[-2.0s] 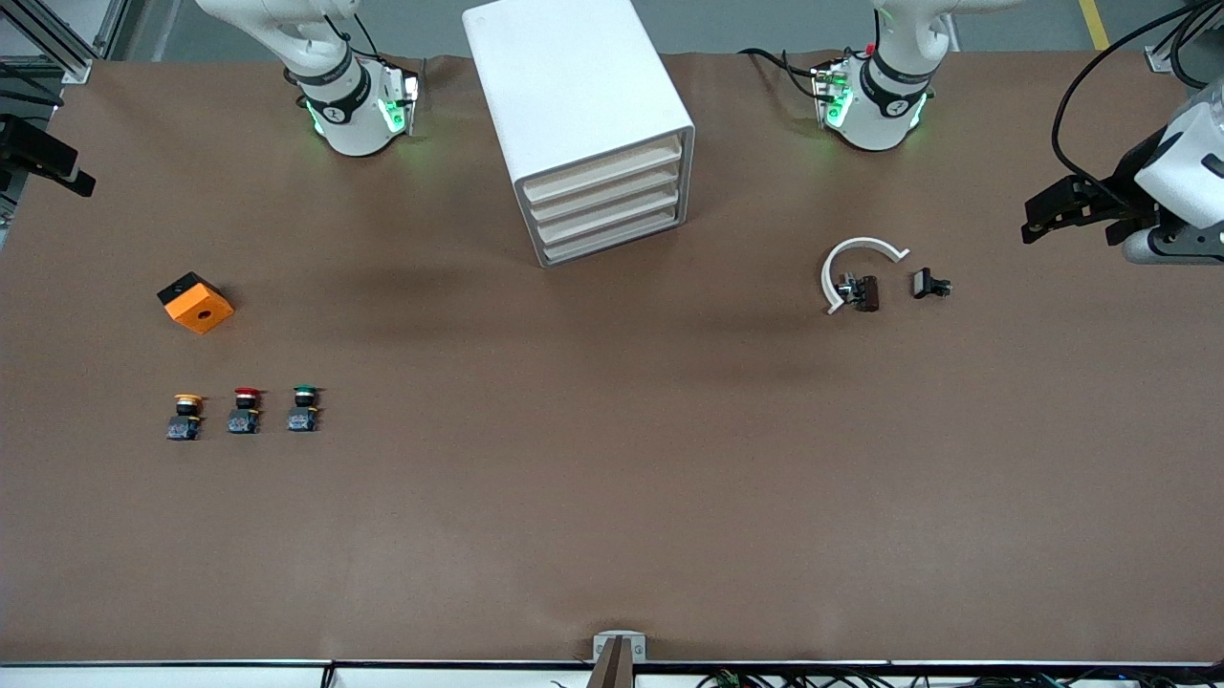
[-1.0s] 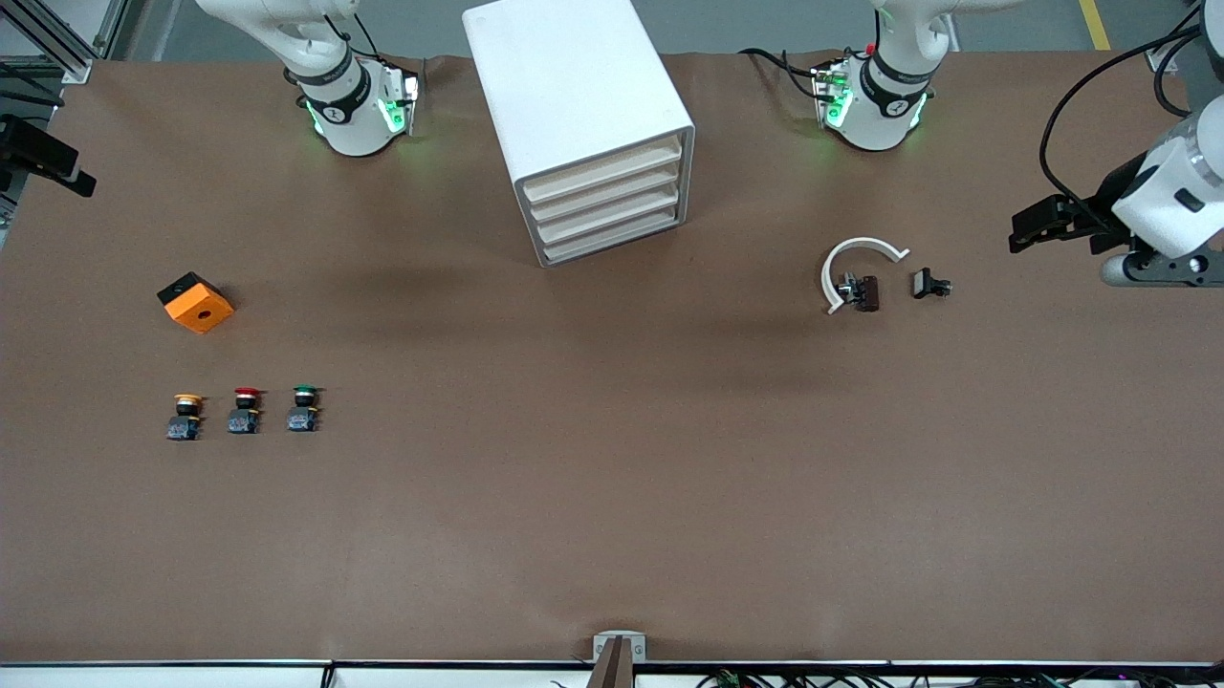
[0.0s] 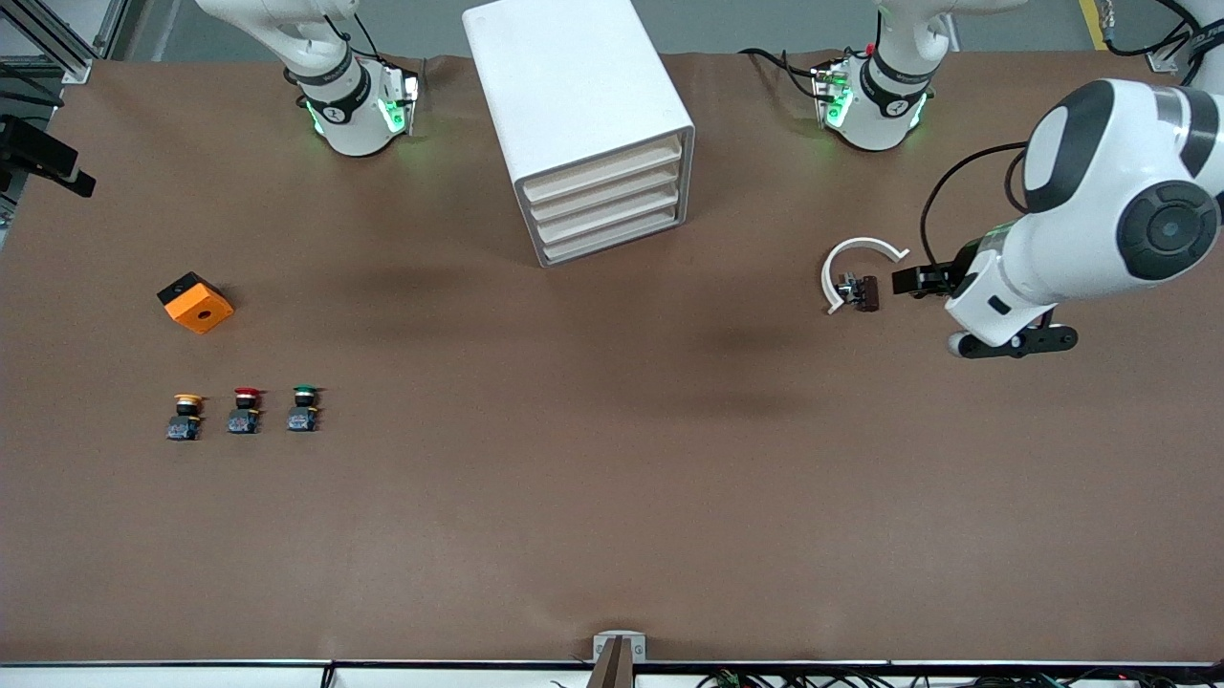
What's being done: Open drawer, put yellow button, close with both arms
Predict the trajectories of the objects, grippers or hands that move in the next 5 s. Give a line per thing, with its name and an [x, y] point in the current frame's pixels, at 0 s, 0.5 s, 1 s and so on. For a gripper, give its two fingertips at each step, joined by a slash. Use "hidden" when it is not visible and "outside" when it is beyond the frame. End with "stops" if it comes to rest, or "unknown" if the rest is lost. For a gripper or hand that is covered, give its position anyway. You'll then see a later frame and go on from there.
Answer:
robot's left gripper: [904, 285]/[970, 279] [842, 296]/[901, 274] [776, 314]/[819, 270] [742, 326]/[766, 269] [715, 267]/[735, 215] [711, 246]/[722, 210] [688, 206]/[692, 186] [675, 192]/[678, 172] [657, 195]/[659, 175] [648, 191]/[649, 171] [634, 175]/[635, 157]
robot's right gripper: [10, 183]/[89, 189] [11, 183]/[90, 188] [14, 183]/[92, 188] [13, 183]/[92, 188] [16, 185]/[94, 191] [67, 266]/[137, 273] [61, 348]/[124, 358] [109, 412]/[166, 417] [132, 424]/[185, 427] [150, 425]/[202, 426] [154, 424]/[205, 424]

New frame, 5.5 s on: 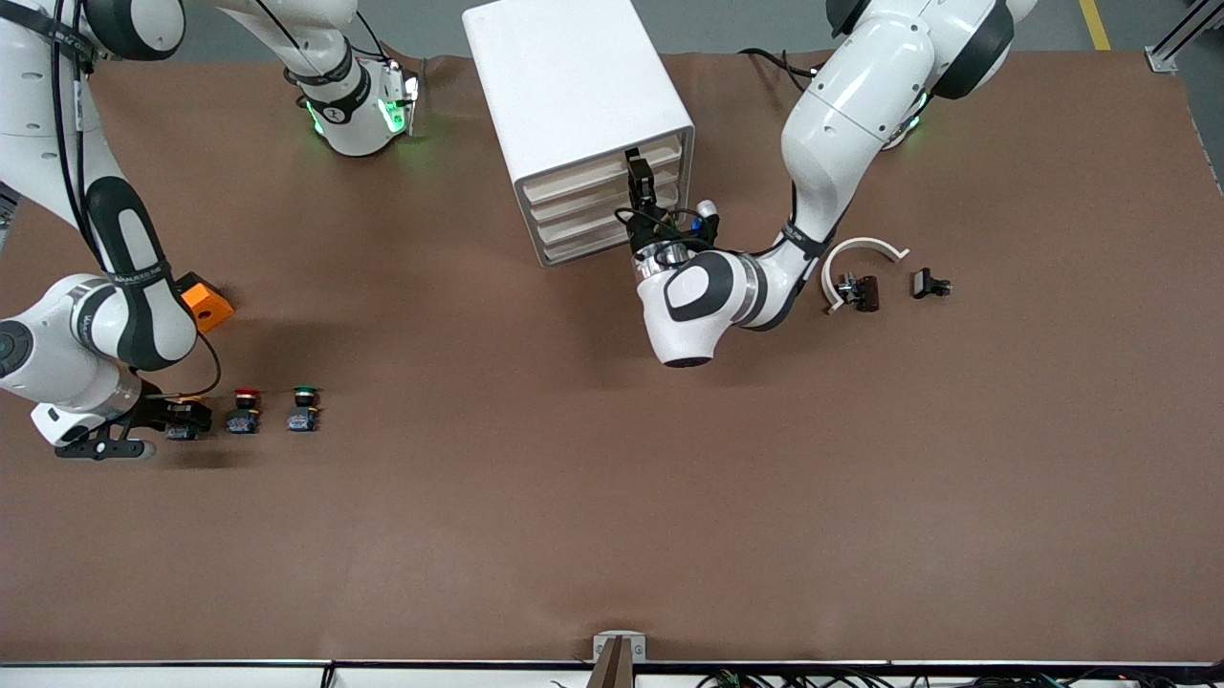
yellow push button: [186, 417] [186, 416] [187, 415] [279, 364] [388, 305] [494, 243] [597, 176] [644, 179] [662, 198] stops
white cabinet drawer: [583, 117] [590, 132] [596, 147] [604, 167] [613, 189] [620, 204] stops
robot's left gripper: [630, 158]/[630, 146] [629, 147]/[629, 145] [637, 161]/[637, 158] [656, 194]/[656, 192] [668, 216]/[668, 214] [678, 230]/[679, 219] [681, 246]/[685, 215] [689, 260]/[704, 219] [704, 277]/[730, 232] [718, 310]/[751, 262] [705, 331]/[743, 287]
robot's right gripper: [158, 425]/[202, 425] [169, 426]/[194, 426] [177, 425]/[198, 425] [203, 390]/[225, 397] [352, 312]/[372, 328] [492, 233]/[509, 252] [588, 172]/[605, 189] [628, 179]/[644, 195] [647, 201]/[664, 217] [648, 207]/[666, 224] [640, 201]/[680, 237]

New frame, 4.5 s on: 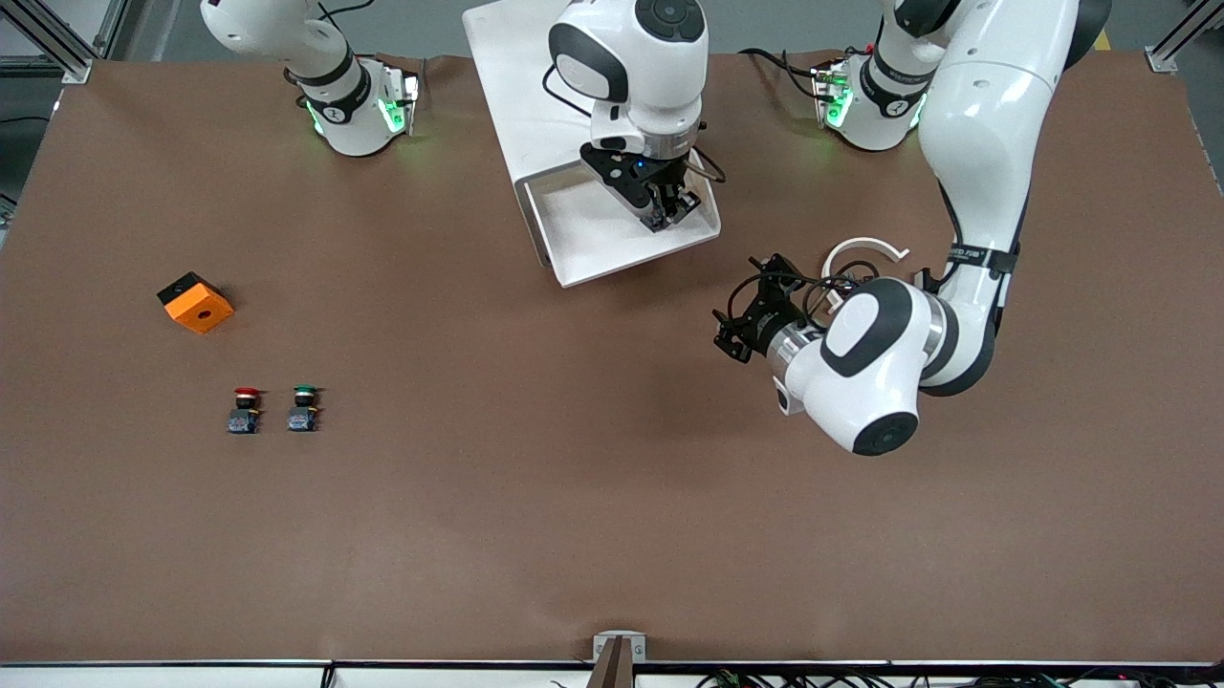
white cabinet drawer: [620, 204] [620, 204] [620, 204] [620, 204] [620, 204] [620, 204] [620, 204] [617, 197] [605, 169] [589, 129] [583, 117]
robot's left gripper: [718, 310]/[751, 262] [704, 331]/[742, 288] [681, 350]/[721, 306] [658, 344]/[708, 312] [627, 318]/[681, 292] [608, 307]/[663, 287] [600, 291]/[656, 279] [592, 262]/[648, 254] [592, 254]/[646, 245] [579, 214]/[632, 205] [573, 191]/[626, 179]
robot's right gripper: [647, 207]/[666, 224] [639, 201]/[679, 238] [549, 223]/[602, 259] [340, 264]/[407, 286] [131, 288]/[204, 292] [89, 283]/[165, 286] [84, 283]/[160, 285] [54, 274]/[134, 277] [12, 225]/[99, 228] [26, 220]/[110, 222] [24, 216]/[108, 217]

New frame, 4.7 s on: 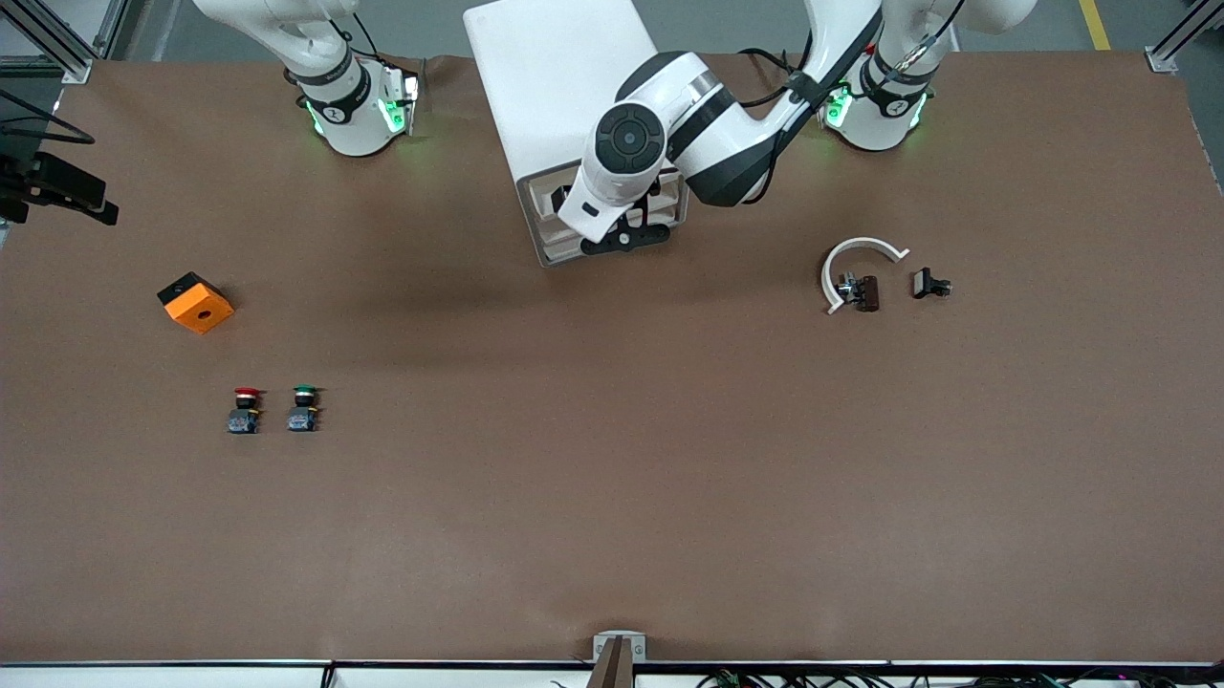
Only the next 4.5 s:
robot's left gripper: [577, 204]/[631, 195] [573, 190]/[625, 177] [574, 192]/[625, 177] [612, 240]/[664, 219] [714, 297]/[768, 271] [869, 265]/[932, 248] [978, 207]/[1045, 200] [986, 199]/[1052, 195] [1014, 223]/[1085, 221] [1033, 247]/[1107, 244]
robot's right gripper: [28, 214]/[112, 216] [23, 216]/[107, 217] [11, 214]/[93, 217] [10, 213]/[93, 216] [8, 208]/[91, 211] [1, 212]/[87, 208] stops

